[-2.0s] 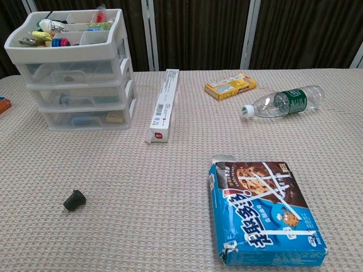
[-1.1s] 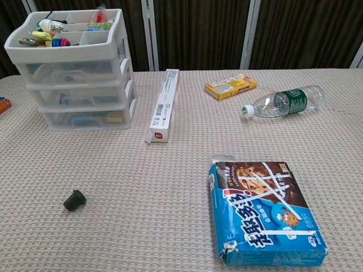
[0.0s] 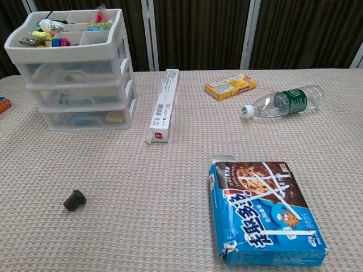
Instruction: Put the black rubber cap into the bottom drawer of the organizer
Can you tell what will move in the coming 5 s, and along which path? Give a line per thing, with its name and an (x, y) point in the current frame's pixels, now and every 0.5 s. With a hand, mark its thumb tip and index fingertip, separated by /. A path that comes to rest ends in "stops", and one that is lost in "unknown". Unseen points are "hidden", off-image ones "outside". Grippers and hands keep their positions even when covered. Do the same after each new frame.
clear plastic drawer: (82, 93) (82, 93) (82, 93) (82, 93) (82, 93) (84, 93) (86, 100) (86, 100) (86, 100) (86, 101) (85, 103)
grey and black five-fingered robot hand: outside (2, 117)/(32, 98) (62, 119)/(79, 108) (75, 113)/(89, 104) (81, 111)/(94, 105) (86, 112)/(99, 105) (83, 122)/(103, 114) (68, 119)/(93, 108) (47, 95)/(77, 82) (41, 101)/(69, 98) (40, 107)/(68, 111)

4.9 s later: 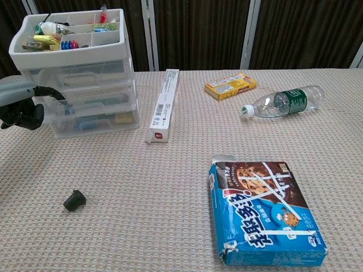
black rubber cap: (75, 201) (75, 201) (75, 201) (75, 201) (75, 201) (75, 201) (75, 201) (75, 201) (74, 201) (77, 198) (85, 130)
clear plastic drawer: (86, 101) (84, 111) (82, 118) stops
grey and black five-fingered robot hand: (40, 105)/(69, 108) (40, 114)/(65, 126) (37, 122)/(62, 140) (40, 143)/(66, 109) (34, 181)/(71, 117) (31, 210)/(73, 161) (51, 213)/(82, 177) (63, 214)/(86, 186) (65, 211)/(81, 191) (68, 205)/(81, 188) (77, 137)/(88, 120)

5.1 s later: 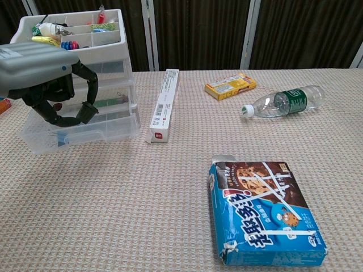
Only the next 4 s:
black rubber cap: (87, 113) (81, 122) (78, 126) (78, 126) (78, 126) (79, 115) (81, 105) (83, 101) (83, 101)
clear plastic drawer: (81, 119) (81, 119) (81, 119) (81, 119) (81, 119) (82, 110) (84, 100) (85, 97) (85, 97)
grey and black five-fingered robot hand: (79, 121)/(90, 104) (69, 112)/(85, 90) (65, 112)/(87, 91) (49, 152)/(84, 146) (41, 173)/(81, 176) (44, 159)/(79, 159) (44, 146)/(74, 145) (42, 141)/(74, 135) (37, 142)/(74, 130)

